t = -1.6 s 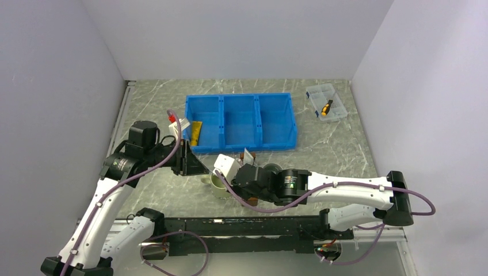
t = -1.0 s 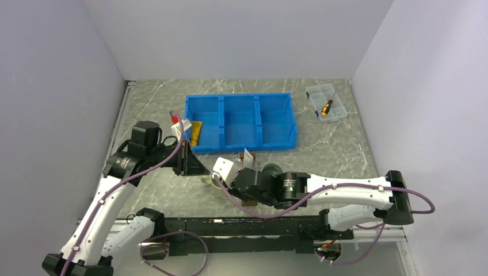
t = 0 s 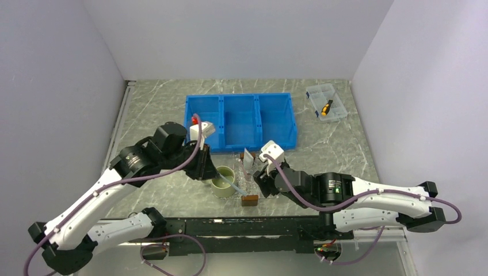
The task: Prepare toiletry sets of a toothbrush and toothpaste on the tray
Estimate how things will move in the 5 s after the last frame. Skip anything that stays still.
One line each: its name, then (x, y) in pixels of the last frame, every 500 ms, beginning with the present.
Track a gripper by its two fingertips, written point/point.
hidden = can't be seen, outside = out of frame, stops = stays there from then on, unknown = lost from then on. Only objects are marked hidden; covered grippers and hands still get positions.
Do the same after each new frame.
robot's left gripper: (217, 174)/(219, 175) (231, 170)/(233, 171) (236, 171)/(238, 172) (239, 175)/(241, 176) (242, 178)/(244, 180) (245, 181)/(246, 182) (248, 181)/(249, 182) (248, 181)/(249, 183) (245, 182)/(247, 183) (247, 182)/(249, 183) (250, 180)/(252, 181)
robot's right gripper: (255, 177)/(267, 166) (268, 170)/(282, 163) (272, 171)/(287, 165) (272, 172)/(286, 166) stops

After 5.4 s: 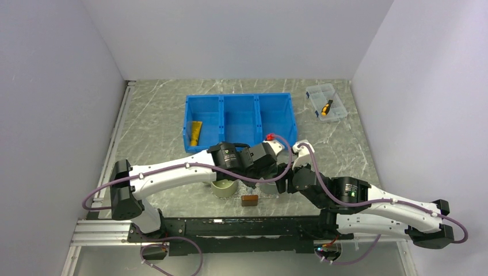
light blue toothbrush: hidden hidden hidden (257, 177) (256, 176) (255, 176) (221, 202) stops
robot's left gripper: (252, 178)/(254, 180) (254, 177)/(256, 178) (256, 175)/(258, 177) (254, 174)/(256, 177) (252, 174)/(255, 177) (251, 173)/(254, 176) (251, 172)/(254, 176) (244, 169)/(251, 175) (221, 183)/(229, 190) (209, 200)/(219, 206) (207, 200)/(219, 206)

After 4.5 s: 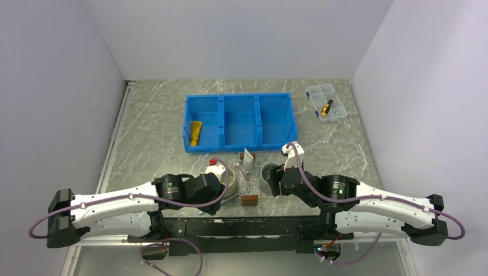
light blue toothbrush: (220, 204) (220, 204) (220, 204) (220, 204) (222, 207) (224, 210) (220, 215) (212, 222) (224, 206) (226, 203) (226, 200)
robot's left gripper: (208, 201)/(219, 207) (207, 200)/(219, 206) (211, 200)/(221, 205) (215, 203)/(219, 205) (218, 204)/(220, 205) (222, 209)/(224, 210) (217, 217)/(219, 218) (210, 222)/(211, 224) (215, 215)/(216, 216) (214, 204)/(215, 206) (215, 203)/(216, 205)
robot's right gripper: (269, 180)/(284, 174) (268, 181)/(283, 175) (268, 181)/(283, 175) (268, 182)/(283, 176) (268, 182)/(282, 176) (267, 183)/(282, 177) (265, 183)/(280, 177) (256, 187)/(270, 179) (247, 191)/(258, 186) (238, 192)/(247, 189) (234, 188)/(240, 187)

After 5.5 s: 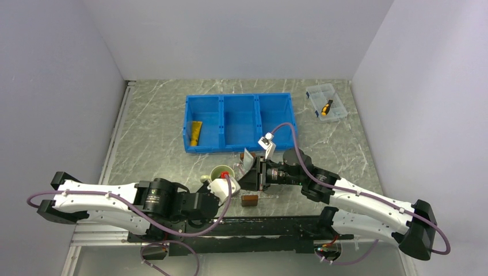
light blue toothbrush: (226, 199) (226, 199) (231, 195) (255, 182) (259, 177) (257, 173) (254, 174) (251, 175) stops
robot's left gripper: (216, 203)/(217, 205) (215, 200)/(219, 206) (219, 190)/(232, 210) (214, 180)/(230, 202) (197, 174)/(215, 193) (194, 176)/(213, 194) stops
robot's right gripper: (234, 185)/(236, 185) (236, 186)/(236, 186) (244, 183)/(245, 182) (263, 170)/(264, 169) (264, 167)/(265, 166) (258, 165)/(260, 164) (253, 173)/(254, 172) stops

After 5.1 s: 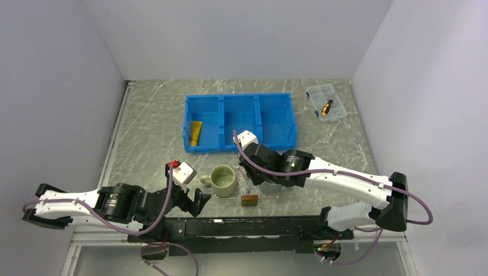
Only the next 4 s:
robot's left gripper: (192, 177)/(211, 194) (192, 177)/(211, 194) (192, 177)/(211, 194) (192, 177)/(211, 194) (192, 177)/(210, 194) (191, 176)/(209, 193) (184, 167)/(205, 182) (178, 150)/(202, 157) (154, 134)/(179, 133)
robot's right gripper: (249, 174)/(251, 173) (248, 172)/(250, 171) (247, 170)/(250, 168) (248, 172)/(252, 169) (248, 172)/(253, 168) (248, 166)/(257, 161) (260, 153)/(284, 144) (290, 133)/(315, 132) (307, 126)/(331, 132)

